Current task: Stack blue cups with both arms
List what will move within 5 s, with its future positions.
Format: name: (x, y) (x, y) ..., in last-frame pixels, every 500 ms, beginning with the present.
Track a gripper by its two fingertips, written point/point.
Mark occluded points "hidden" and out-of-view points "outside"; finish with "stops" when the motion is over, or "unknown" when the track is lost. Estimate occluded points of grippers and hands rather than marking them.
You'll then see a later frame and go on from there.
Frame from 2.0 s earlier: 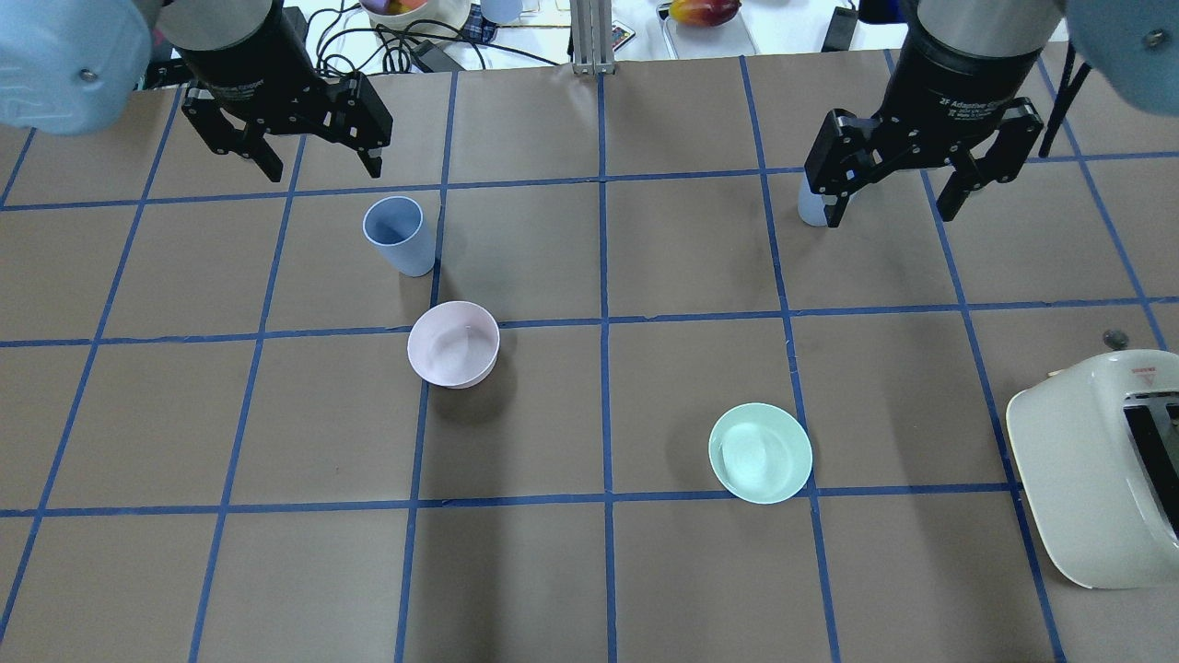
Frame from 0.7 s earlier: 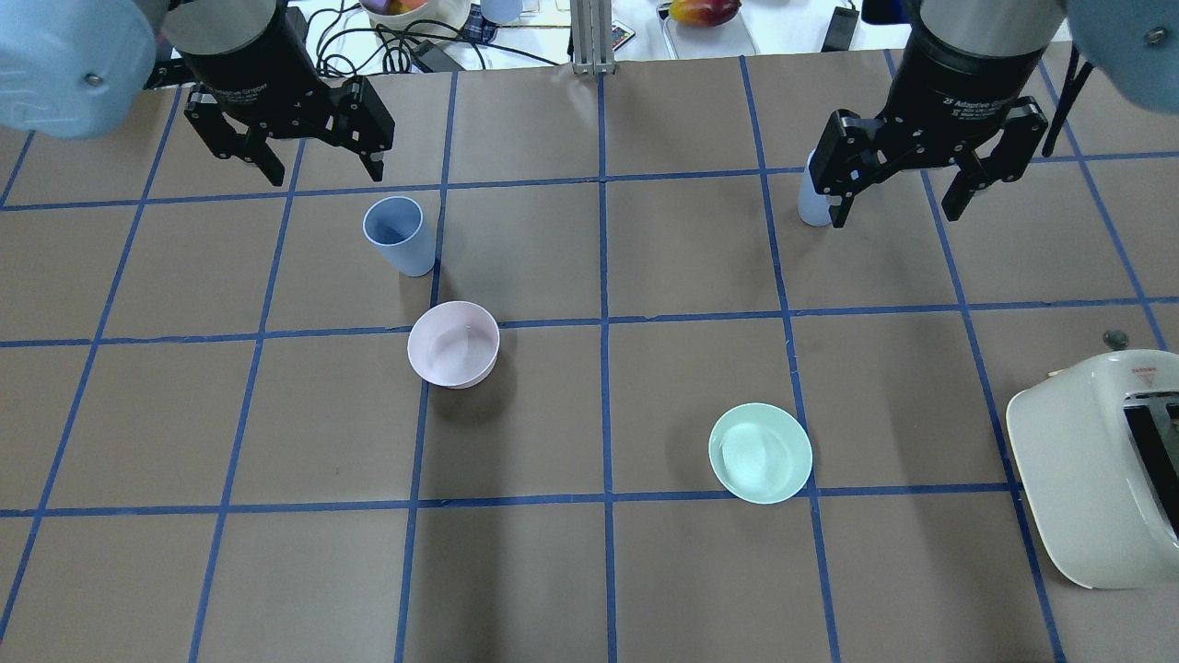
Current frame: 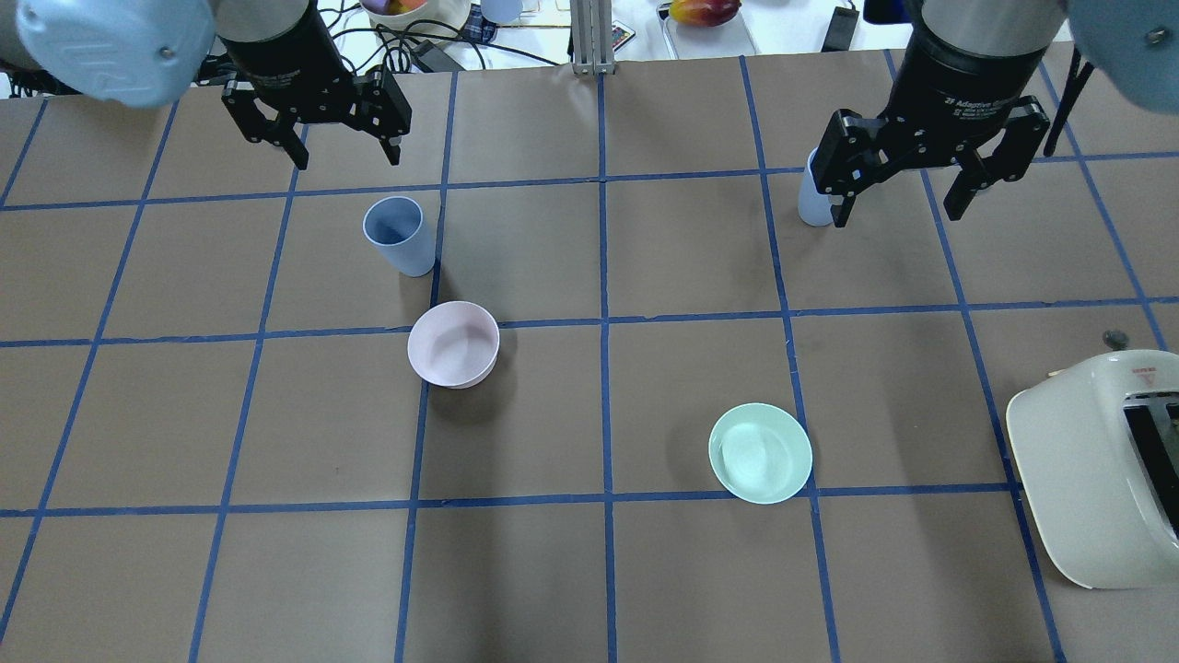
blue cup: (400, 236) (400, 236) (400, 236) (400, 236) (411, 229) (458, 227) (564, 275) (615, 320) stops
blue cup: (831, 184) (831, 184) (831, 184) (831, 184) (831, 184) (832, 184) (835, 186) (840, 199) (845, 182) (837, 169) (798, 159)
robot's left gripper: (309, 163)/(393, 158) (368, 170)/(438, 168) (401, 218)/(465, 218) (414, 229)/(445, 230) (420, 220)/(423, 220) (482, 206)/(485, 206) (611, 247)/(614, 247) (642, 304)/(645, 303) (639, 302)/(642, 302) (616, 293)/(658, 287) (527, 234)/(606, 218)
robot's right gripper: (840, 220)/(944, 214) (841, 221)/(941, 216) (865, 145)/(949, 133) (865, 136)/(934, 126) (848, 157)/(910, 149) (841, 176)/(900, 170) (843, 193)/(885, 188) (862, 200)/(865, 200) (869, 181)/(873, 180) (861, 171)/(865, 171) (824, 161)/(828, 161)

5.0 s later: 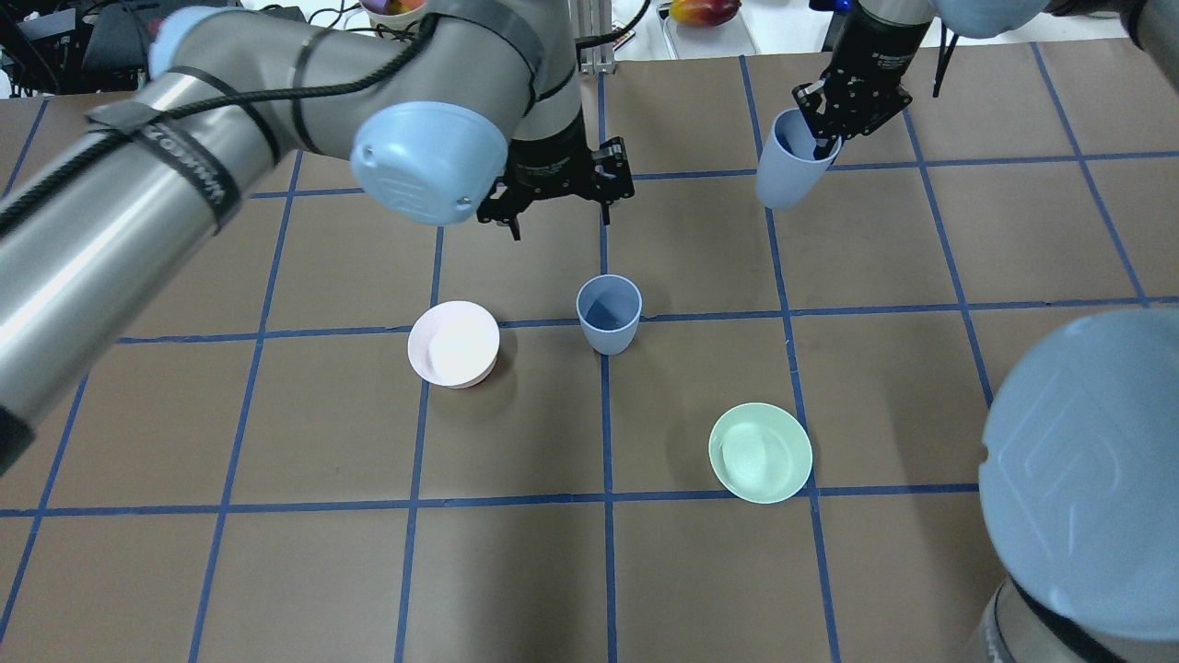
blue cup: (796, 158) (705, 188) (624, 251) (618, 268) (611, 284) stops
robot's left gripper: (520, 232)/(601, 217) (349, 191)/(440, 183) (241, 181)/(335, 171) (240, 192)/(333, 173) (234, 194)/(328, 173) (227, 194)/(323, 172) stops
robot's right gripper: (821, 161)/(825, 161) (731, 188)/(735, 187) (657, 252)/(662, 252) (642, 280)/(647, 280) (642, 286)/(646, 286) (640, 286)/(645, 285) (622, 272)/(660, 270) (677, 196)/(756, 199) (809, 197)/(902, 200) (858, 184)/(961, 189) (821, 198)/(924, 197)

